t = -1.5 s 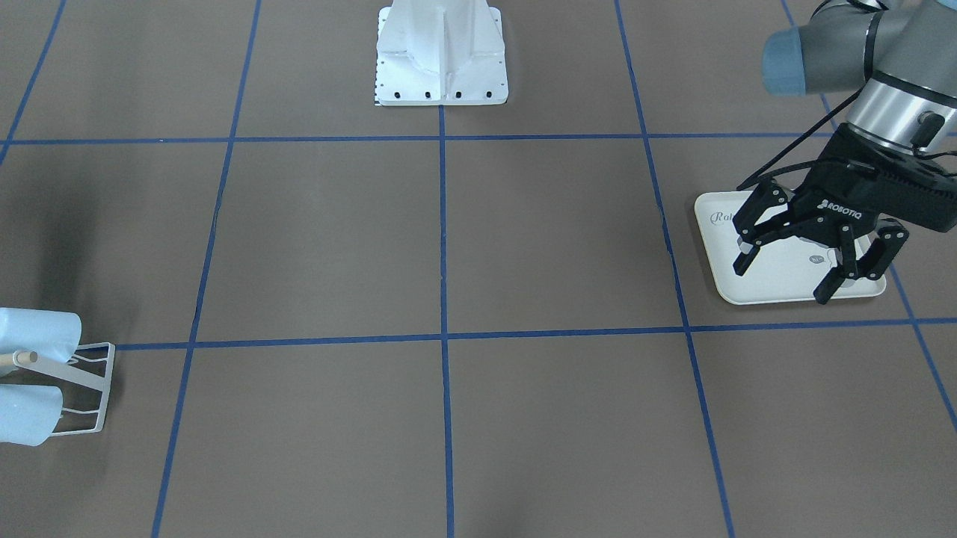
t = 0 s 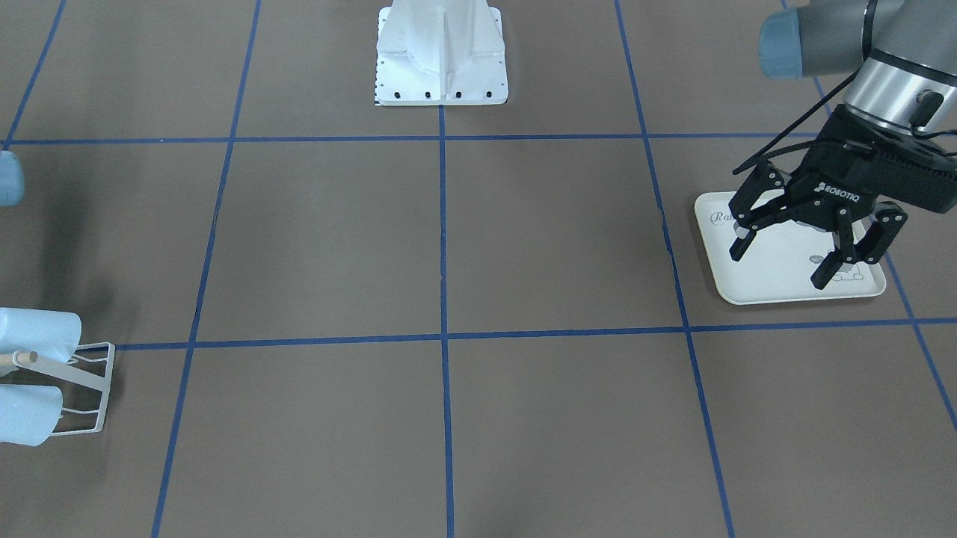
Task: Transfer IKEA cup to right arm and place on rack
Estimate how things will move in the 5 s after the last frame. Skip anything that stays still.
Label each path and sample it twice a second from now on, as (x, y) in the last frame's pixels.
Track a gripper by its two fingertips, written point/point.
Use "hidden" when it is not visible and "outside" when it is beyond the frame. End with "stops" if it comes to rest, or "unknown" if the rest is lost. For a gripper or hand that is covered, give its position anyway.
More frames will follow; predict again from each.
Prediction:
robot's left gripper: (813, 284)/(737, 258) (812, 284)/(736, 258) (816, 286)/(740, 261) (899, 299)/(812, 272) outside/(942, 266) outside outside outside outside outside outside

